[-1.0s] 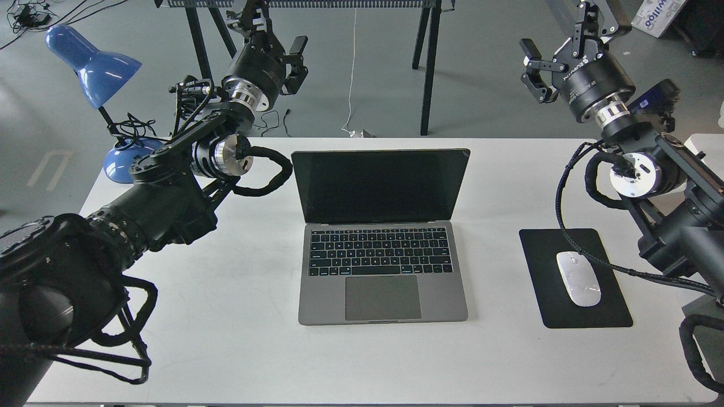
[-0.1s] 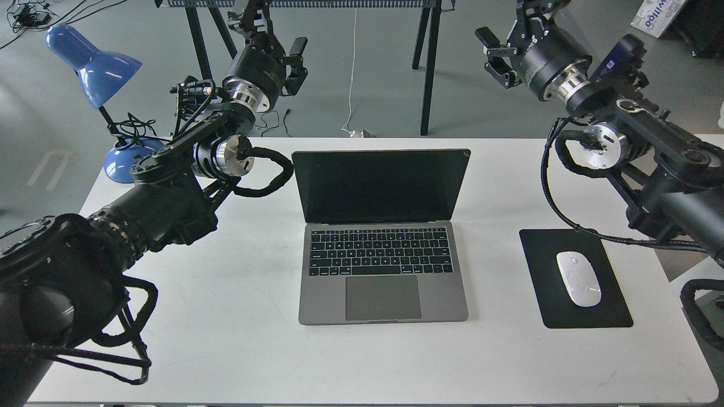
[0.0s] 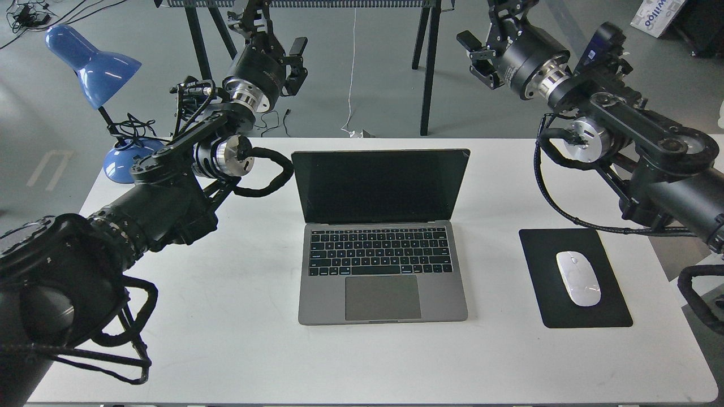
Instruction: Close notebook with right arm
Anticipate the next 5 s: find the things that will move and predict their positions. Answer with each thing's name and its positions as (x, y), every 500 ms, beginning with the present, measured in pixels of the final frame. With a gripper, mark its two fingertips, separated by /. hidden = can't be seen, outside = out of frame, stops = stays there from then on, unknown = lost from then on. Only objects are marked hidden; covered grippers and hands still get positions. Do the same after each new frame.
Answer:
grey laptop: (381, 235) (381, 235) (381, 235) (381, 236) (381, 246) (381, 262) (382, 271) stops
robot's right gripper: outside/(455, 35) (471, 15)/(492, 51) (444, 46)/(465, 81) (378, 81)/(399, 115) (335, 108)/(359, 142) (333, 151)/(357, 181) (352, 198)/(377, 225) (367, 243)/(394, 267) (373, 257)/(400, 280) (354, 140)/(375, 173) outside/(444, 7)

